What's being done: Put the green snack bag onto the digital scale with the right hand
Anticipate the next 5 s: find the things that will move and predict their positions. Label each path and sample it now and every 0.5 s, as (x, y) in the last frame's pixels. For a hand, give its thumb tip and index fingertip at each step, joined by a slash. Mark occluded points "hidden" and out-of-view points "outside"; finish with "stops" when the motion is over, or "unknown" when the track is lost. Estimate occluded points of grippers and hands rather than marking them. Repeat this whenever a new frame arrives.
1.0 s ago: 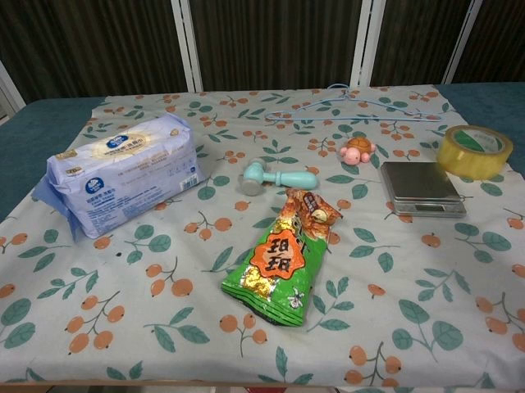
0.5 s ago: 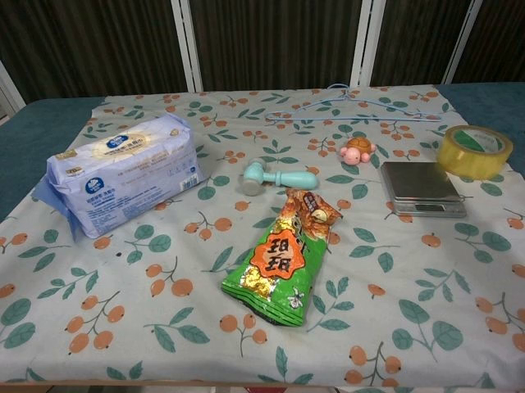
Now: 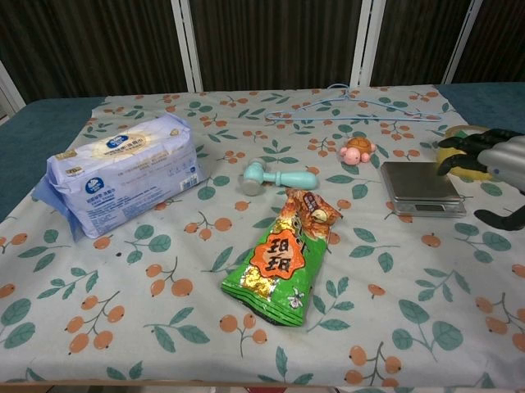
green snack bag: (282, 256) (282, 256) (282, 256) (282, 256) (282, 256) (282, 256) (282, 256) (283, 254) (307, 232) (382, 172) (420, 150)
five-fingered robot hand: (476, 214)/(440, 172) (446, 234)/(412, 192) (441, 237)/(407, 201) (438, 241)/(404, 206) (435, 242)/(401, 205) (425, 235)/(380, 180) (370, 245)/(305, 168) (324, 265)/(264, 206) (323, 243)/(292, 204) (390, 184)/(368, 147) (425, 163)/(413, 128)

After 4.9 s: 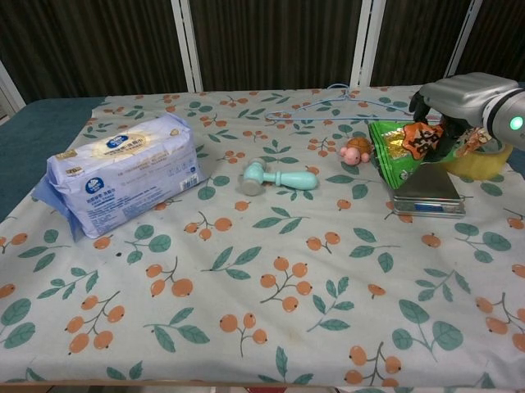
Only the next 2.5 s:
green snack bag: (425, 148) (402, 158) (427, 163) stops
five-fingered robot hand: (428, 159)/(418, 124) (413, 178)/(391, 141) (443, 183)/(421, 135) (473, 174)/(440, 106) (491, 169)/(451, 88) outside

